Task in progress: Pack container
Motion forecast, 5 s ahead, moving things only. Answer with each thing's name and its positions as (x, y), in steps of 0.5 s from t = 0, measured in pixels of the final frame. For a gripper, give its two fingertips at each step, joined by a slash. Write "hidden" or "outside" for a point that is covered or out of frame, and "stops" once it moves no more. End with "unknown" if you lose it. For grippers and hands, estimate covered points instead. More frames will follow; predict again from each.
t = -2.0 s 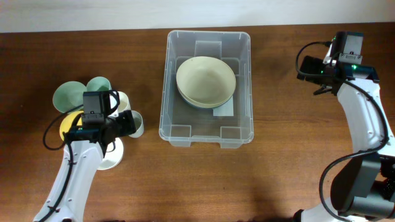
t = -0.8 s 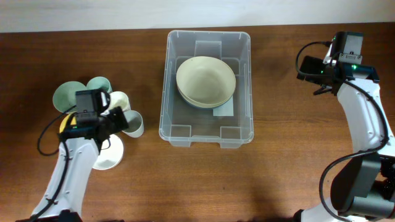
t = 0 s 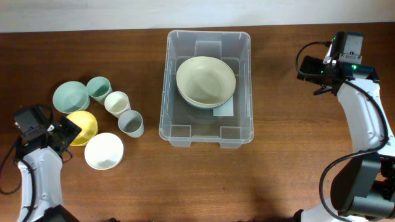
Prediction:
yellow bowl: (79, 128) (79, 128) (79, 128) (78, 131) (70, 116) (109, 80) (200, 86) (210, 101) (220, 116) (225, 122) (225, 123)
white bowl: (104, 151) (104, 151) (104, 151) (117, 165) stops
robot's left gripper: (56, 146)/(72, 128) (67, 150)/(77, 137) (69, 150)/(78, 139) (71, 146)/(71, 146) (46, 127)/(46, 127) (100, 83)/(100, 83) (198, 81)/(198, 81) (214, 96)/(214, 96) (216, 102)/(220, 104) (205, 97)/(220, 105) (117, 83)/(138, 81)

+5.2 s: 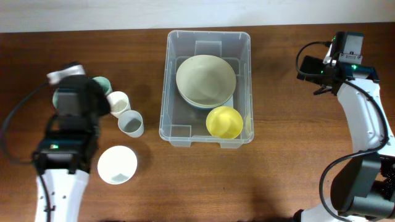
green bowl: (71, 98) (71, 98) (71, 98) (73, 100) (62, 97) (43, 68) (132, 62) (202, 93) (212, 106) (223, 119) (225, 122)
robot's left gripper: (71, 98)/(92, 89) (31, 113)/(48, 94) (52, 115)/(67, 99) (63, 118)/(71, 108) (58, 118)/(58, 118) (36, 79)/(36, 79) (123, 66)/(123, 66) (188, 88)/(188, 88) (207, 105)/(207, 105) (204, 101)/(215, 104) (198, 96)/(211, 100)

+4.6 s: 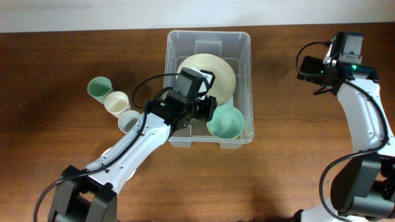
robot's left gripper: (203, 100)/(217, 104) (189, 93)/(201, 95) (108, 102)/(121, 97) (98, 107)/(109, 101) (103, 110)/(114, 104) (107, 107)/(110, 106) (102, 109)/(114, 102) (96, 103)/(107, 96) (92, 92)/(104, 84) (96, 98)/(104, 91) (96, 94)/(102, 90)

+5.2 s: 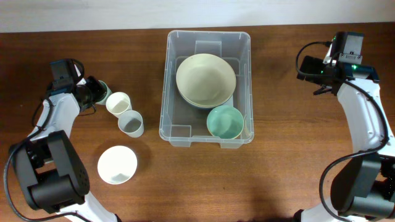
green cup: (99, 93) (100, 91) (101, 90) (101, 89) (101, 89) (104, 85) (110, 77) (116, 69) (164, 82) (188, 105) (191, 114)
robot's left gripper: (96, 94)/(102, 89) (95, 80)/(102, 74) (88, 85)/(96, 79) (88, 97)/(97, 90) (89, 100)/(99, 93) (89, 99)/(99, 90) (93, 92)/(93, 92) (87, 73)/(88, 73) (154, 83)/(154, 83) (178, 104)/(178, 104) (181, 112)/(181, 112)

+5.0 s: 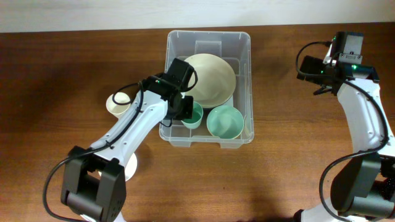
cream cup: (119, 105) (119, 105) hidden (119, 105) (119, 105) (119, 105) (119, 105) (115, 103) (107, 93) (122, 72) (163, 80)
robot's left gripper: (180, 113)/(181, 113) (177, 106)/(188, 107) (143, 77)/(163, 76) (77, 92)/(98, 81) (93, 100)/(112, 91) (103, 106)/(116, 100) (107, 108)/(119, 103) (115, 109)/(116, 109) (95, 98)/(95, 98) (114, 67)/(115, 67) (159, 82)/(160, 82)

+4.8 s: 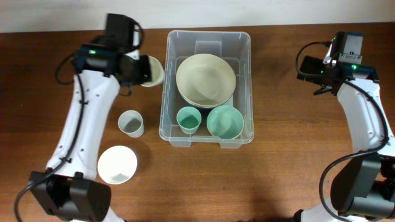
cream cup: (149, 72) (184, 94) (188, 108) (189, 117) stops
gray cup: (131, 124) (131, 124) hidden hidden hidden (131, 124) (131, 124) (131, 124) (131, 124) (132, 113) (147, 74)
robot's left gripper: (144, 75)/(144, 75) (176, 96)/(177, 96) (179, 106)/(179, 106) (174, 105)/(183, 106) (106, 97)/(132, 91) (100, 108)/(123, 100) (112, 129)/(132, 122) (119, 124)/(127, 121) (121, 123)/(126, 122) (122, 115)/(122, 115) (138, 75)/(138, 75)

